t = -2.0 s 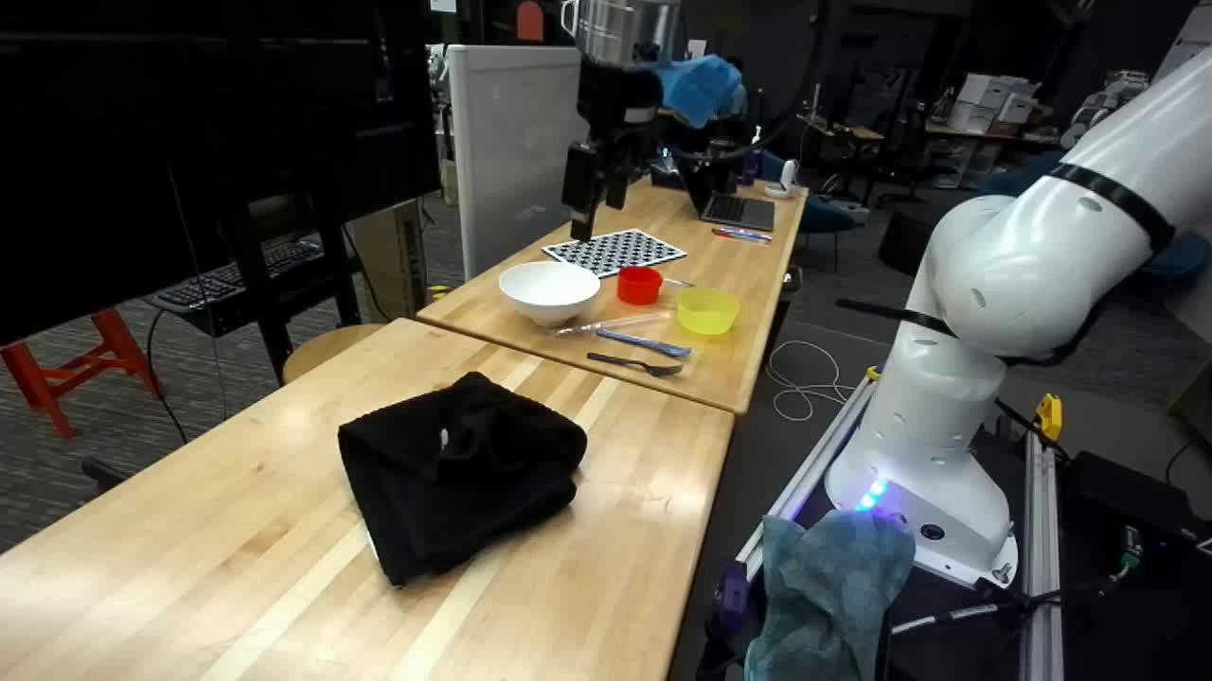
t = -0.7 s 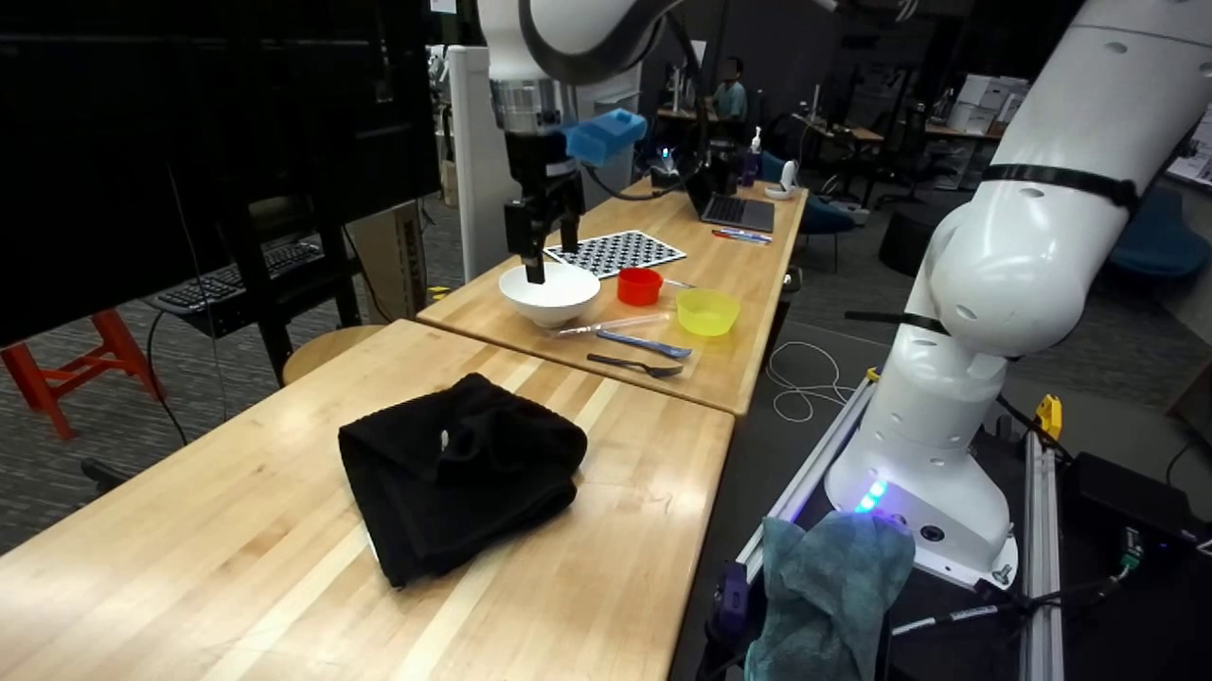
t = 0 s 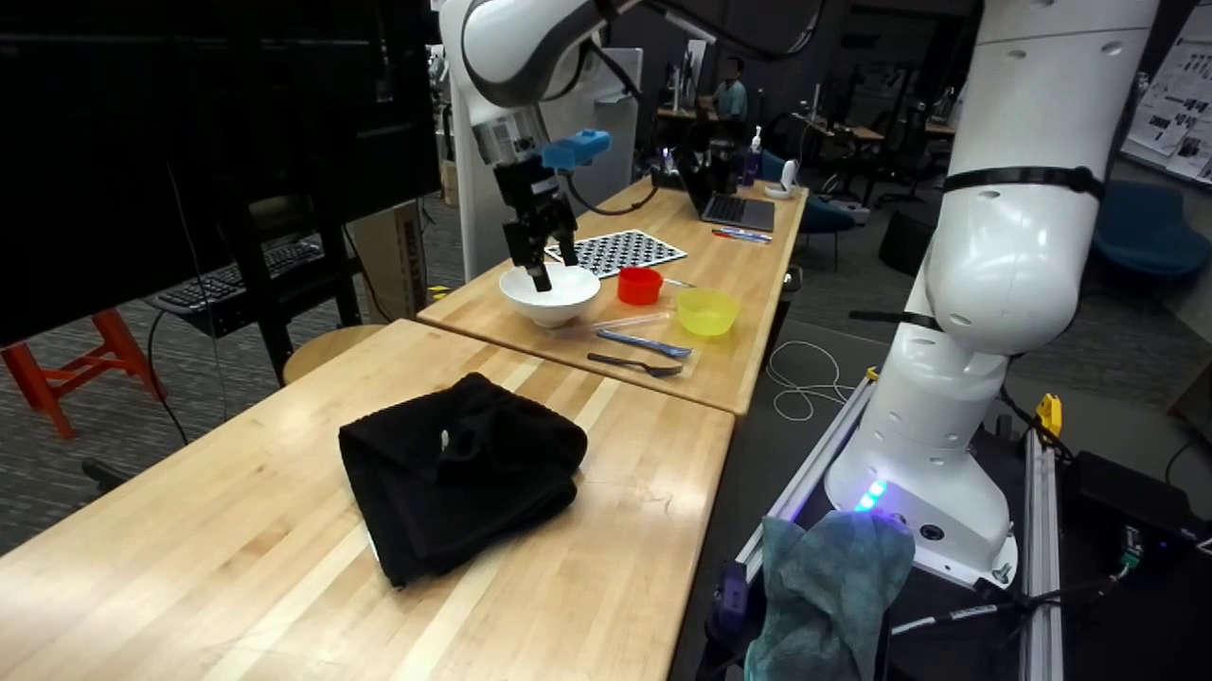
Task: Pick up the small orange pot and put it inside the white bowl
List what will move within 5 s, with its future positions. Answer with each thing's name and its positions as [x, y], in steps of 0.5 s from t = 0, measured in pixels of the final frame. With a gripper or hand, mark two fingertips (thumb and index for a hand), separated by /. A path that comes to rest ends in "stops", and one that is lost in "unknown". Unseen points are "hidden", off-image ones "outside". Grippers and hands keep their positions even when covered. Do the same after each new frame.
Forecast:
gripper: [570, 267]/[545, 290] [635, 285]/[618, 307] [658, 333]/[650, 354] [674, 350]/[673, 371] [675, 346]/[678, 369] [633, 335]/[637, 361] [573, 308]/[572, 329] [551, 309]/[545, 326] [539, 297]/[528, 313] [529, 257]/[510, 272] [547, 208]/[526, 223]

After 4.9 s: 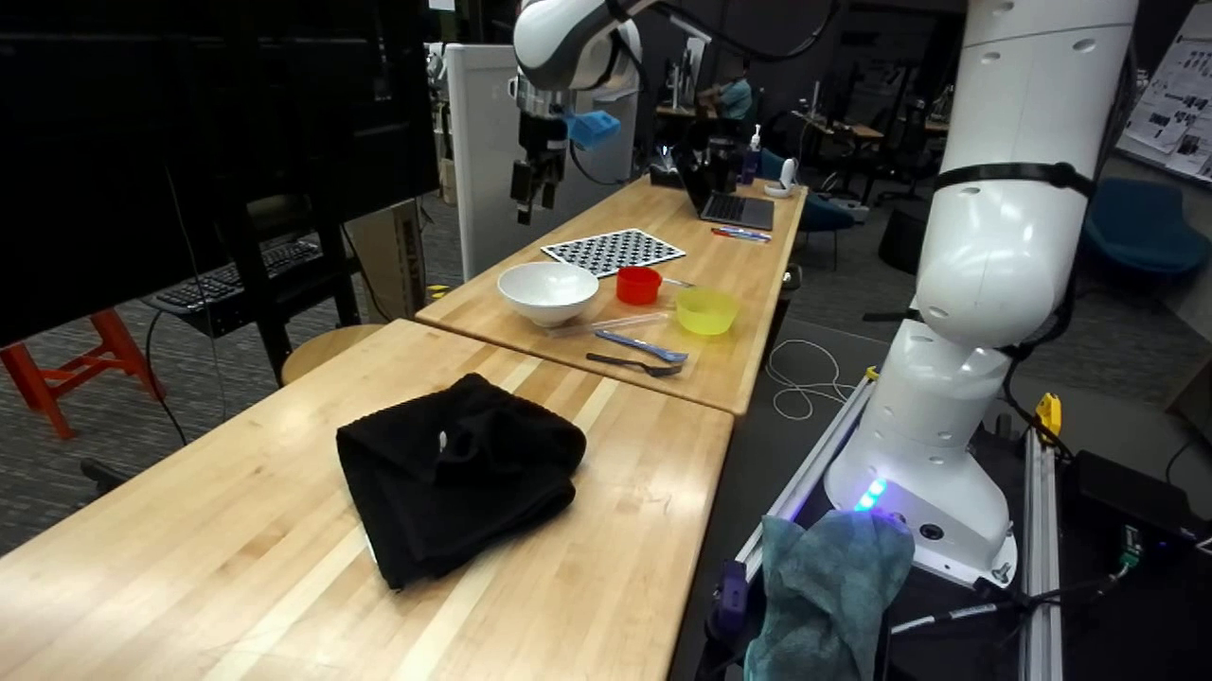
gripper: [546, 210]/[526, 225] [545, 209]/[524, 223] [541, 204]/[521, 220] [541, 194]/[522, 211] [573, 235]/[558, 252] [607, 241]/[594, 259] [643, 249]/[630, 265] [643, 260]/[631, 277] [639, 271]/[628, 286] [629, 278]/[625, 283] [626, 276]/[625, 277]

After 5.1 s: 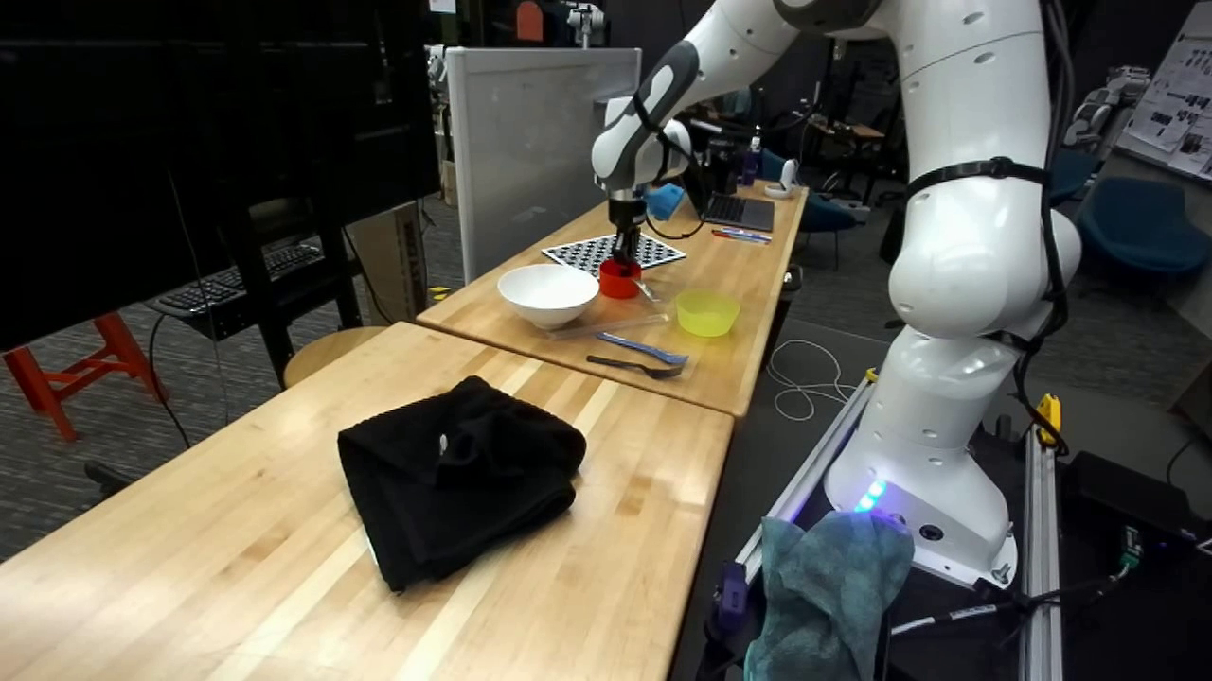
small orange pot with metal handle: [623, 280] [628, 270] [632, 254] [617, 237] [575, 219] [533, 195] [514, 202] [506, 213] [510, 227] [515, 241] [518, 252]
human hand: outside outside outside outside outside [1187, 260]/[1165, 277] [1189, 273]/[1172, 290] [1201, 276]/[1187, 291] outside outside outside
gripper: [626, 275]/[626, 276] [630, 267]/[630, 268] [635, 251]/[635, 252] [619, 233]/[619, 235] [578, 223]/[578, 224] [534, 191]/[534, 192] [521, 202]/[520, 202] [519, 211]/[518, 212] [524, 224]/[524, 225] [530, 238]/[529, 239] [533, 248]/[532, 248]

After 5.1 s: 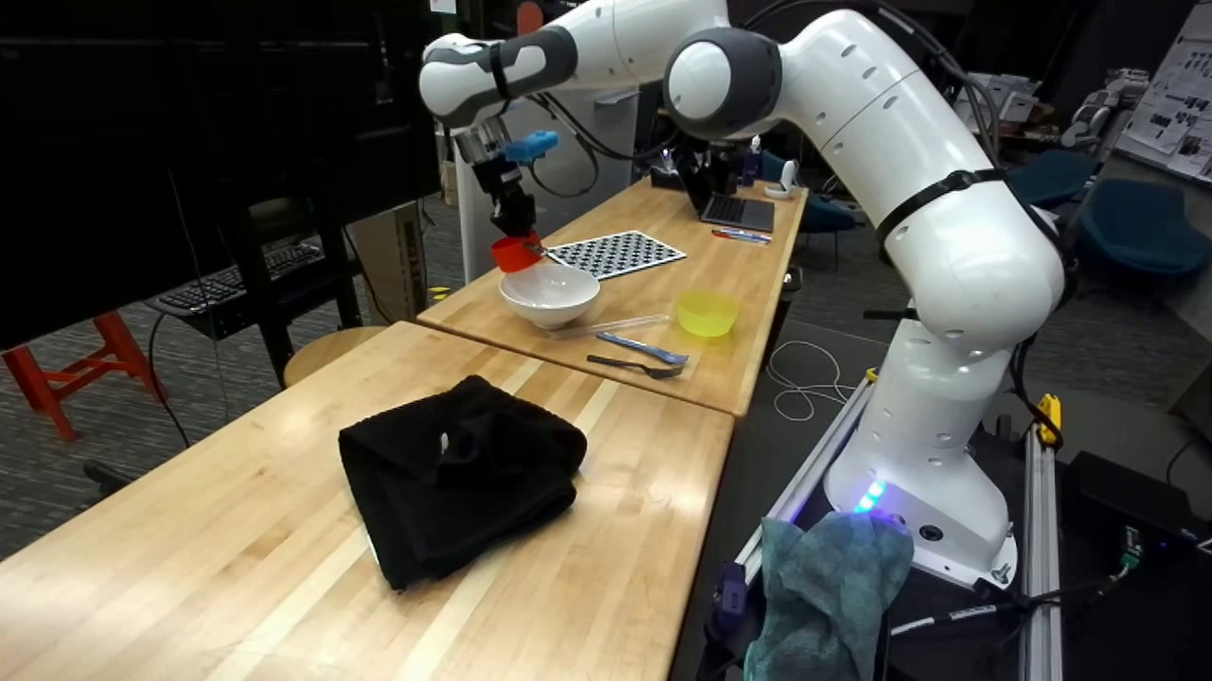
small orange pot with metal handle: [519, 253] [517, 252] [542, 253] [572, 253] [598, 255] [619, 253] [625, 250] [619, 244] [603, 241] [578, 236] [552, 237]
gripper: [533, 249]/[532, 250] [528, 246]/[527, 247] [546, 250]/[546, 250] [574, 248]/[574, 249] [599, 249]/[599, 250] [617, 246]/[617, 247] [622, 245]/[622, 246] [613, 233]/[613, 235] [595, 234]/[596, 235] [568, 227]/[568, 228] [544, 231]/[544, 232]

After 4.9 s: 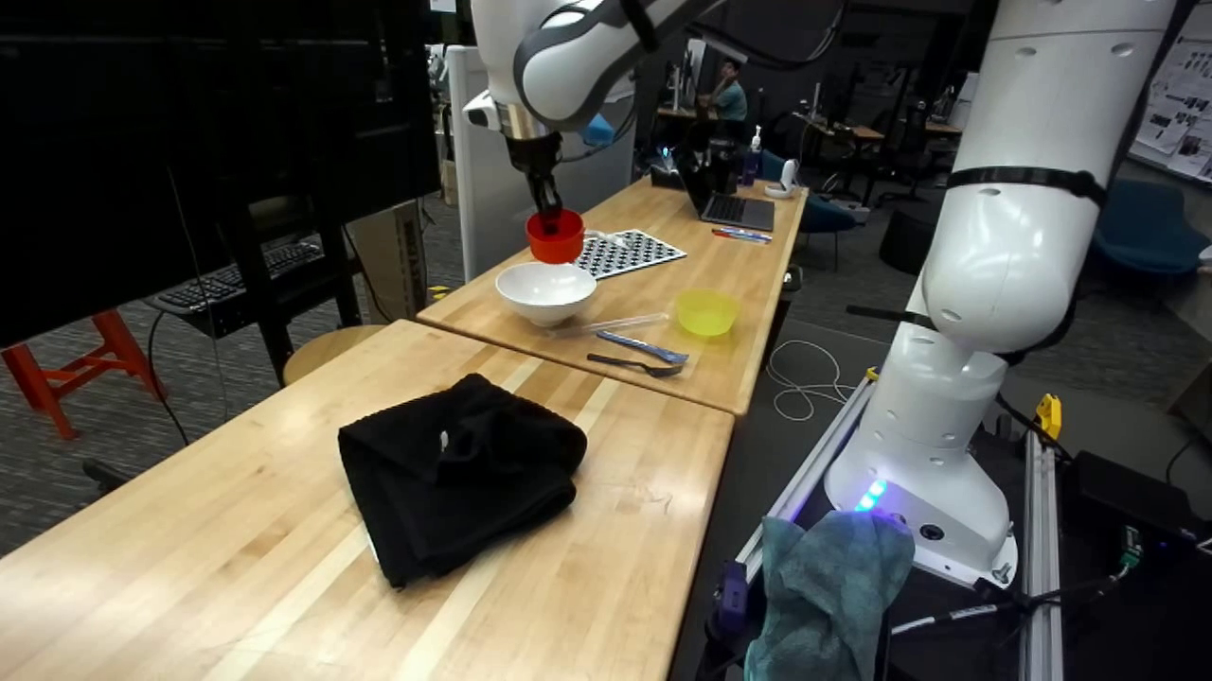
small orange pot with metal handle: [559, 236] [537, 238] [522, 240] [515, 253] [515, 263] stops
gripper: [550, 230]/[550, 231] [530, 234]/[531, 235] [516, 233]/[516, 234] [506, 229]/[507, 231] [498, 221]/[504, 235] [492, 207]/[501, 232] [501, 208]/[508, 232] [542, 231]/[545, 256] [605, 250]/[606, 277] [662, 263]/[668, 290] unknown

